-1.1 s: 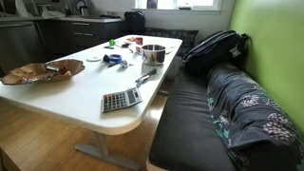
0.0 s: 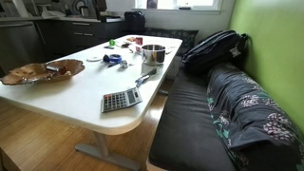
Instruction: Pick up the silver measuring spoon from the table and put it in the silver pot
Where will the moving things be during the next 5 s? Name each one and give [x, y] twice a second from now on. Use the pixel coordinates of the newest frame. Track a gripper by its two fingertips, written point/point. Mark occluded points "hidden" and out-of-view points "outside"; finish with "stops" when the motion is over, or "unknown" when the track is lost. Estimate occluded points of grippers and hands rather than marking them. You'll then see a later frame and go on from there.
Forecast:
silver measuring spoon: [125, 64] [125, 64] [125, 64] [125, 64] [125, 64] [125, 64] [125, 64] [125, 64] [127, 64] [124, 53] [117, 47]
gripper: [105, 23]/[101, 21] [116, 20]/[110, 16] [117, 29]/[111, 24] [118, 35]/[112, 31] [119, 54]/[115, 50] [123, 54]/[120, 50] [123, 63]/[120, 58] [124, 65]/[123, 60] [126, 65]/[126, 62] [124, 55]/[123, 53] [116, 49]/[113, 48]

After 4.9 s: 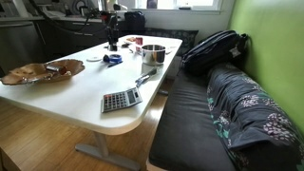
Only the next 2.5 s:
silver measuring spoon: [114, 48] [134, 39] [141, 38] [147, 38] [150, 47] hidden
gripper: [116, 50]/[112, 49] [134, 41]/[131, 38] [146, 40]/[143, 37] [147, 41]/[144, 38] [150, 47]/[147, 45] [150, 49]/[146, 46]

